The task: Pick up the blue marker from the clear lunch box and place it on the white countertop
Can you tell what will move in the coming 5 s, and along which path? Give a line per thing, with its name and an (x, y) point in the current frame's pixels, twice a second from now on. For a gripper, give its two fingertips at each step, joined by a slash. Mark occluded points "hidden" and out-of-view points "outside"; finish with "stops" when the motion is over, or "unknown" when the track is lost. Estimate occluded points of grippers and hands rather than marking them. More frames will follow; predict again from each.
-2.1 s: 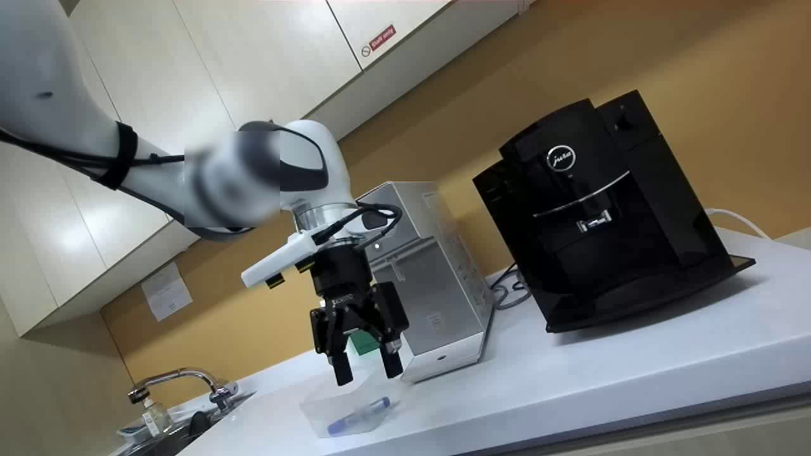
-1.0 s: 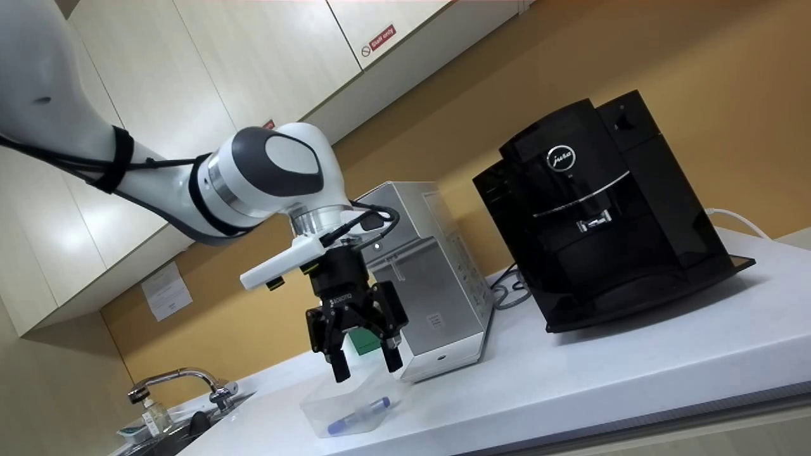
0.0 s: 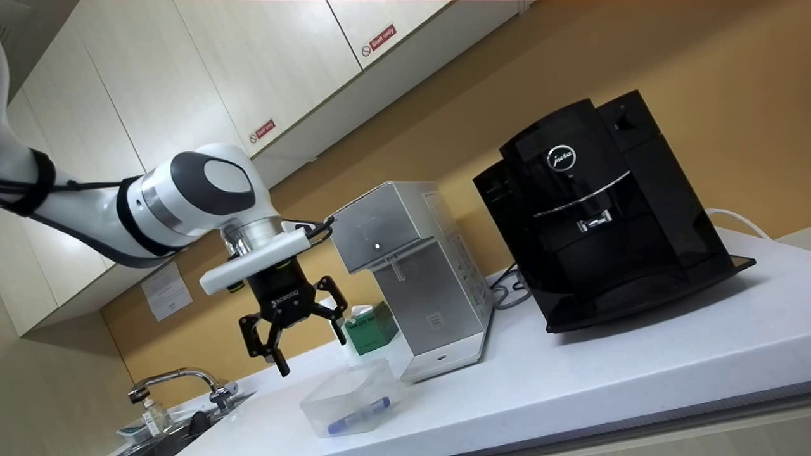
gripper: (342, 343)/(289, 372) (335, 348)/(283, 379) (321, 343)/(280, 373) (322, 347)/(283, 377) (318, 356)/(296, 378) (322, 357)/(307, 375) (342, 360)/(336, 375) (352, 366)/(355, 375) stops

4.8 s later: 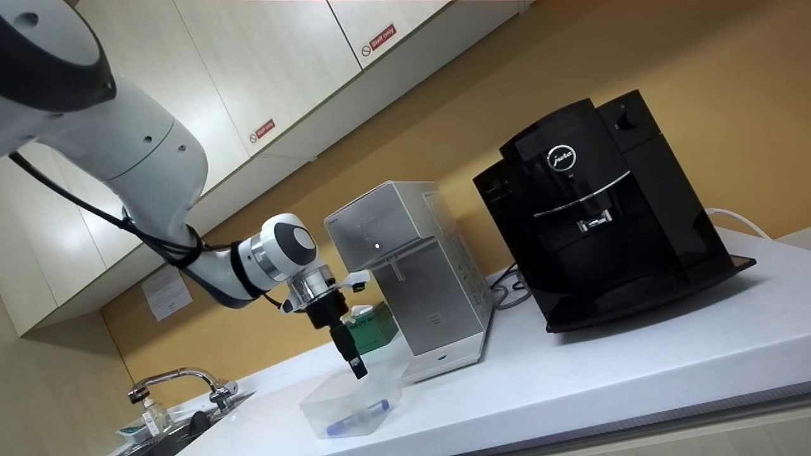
gripper: (360, 368)/(363, 376) (356, 371)/(359, 381) (349, 380)/(349, 395) (337, 384)/(328, 404) (334, 376)/(323, 399) (338, 381)/(327, 405) (343, 383)/(335, 407) (346, 385)/(339, 408) (351, 397)/(339, 419) (349, 402)/(335, 424) (350, 402)/(335, 424)

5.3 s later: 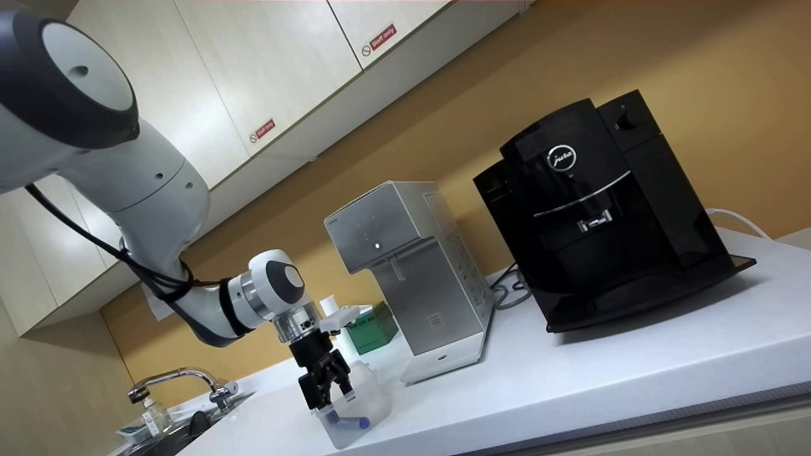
blue marker: (351, 422) (353, 421) (354, 421) (354, 421) (354, 420) (355, 419) (354, 419) (354, 418) (355, 410) (342, 395) (329, 382)
gripper: (350, 400)/(336, 422) (357, 393)/(343, 414) (363, 391)/(354, 411) (362, 397)/(352, 417) (361, 399)/(351, 420) (357, 405)/(341, 426) (358, 406)/(341, 427) (358, 414)/(349, 425) (354, 413)/(350, 418) (343, 397)/(340, 402) (329, 382)/(325, 388)

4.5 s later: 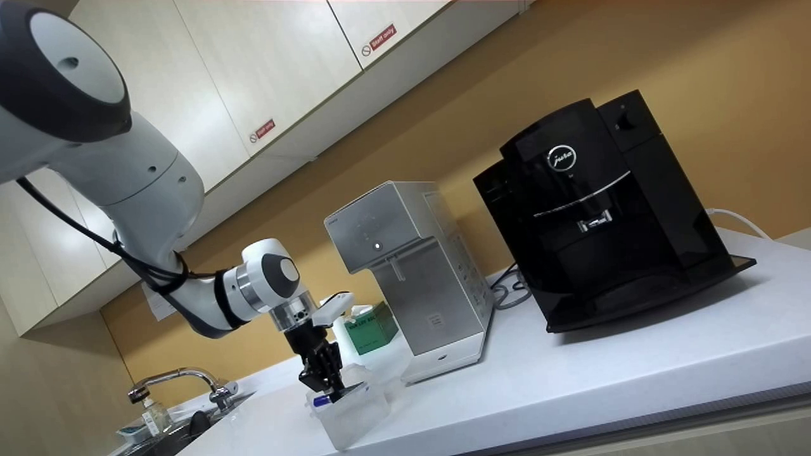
blue marker: (341, 394) (328, 381) (320, 366) (312, 352) (327, 348) (330, 356) (333, 378) (345, 386) (354, 393) (361, 403) (367, 404)
gripper: (342, 396)/(339, 401) (328, 382)/(325, 388) (322, 374)/(319, 380) (314, 352)/(311, 358) (328, 351)/(324, 357) (335, 350)/(331, 355) (335, 384)/(329, 388) (349, 389)/(342, 393) (355, 396)/(349, 402) (363, 406)/(357, 414) (368, 401)/(363, 410)

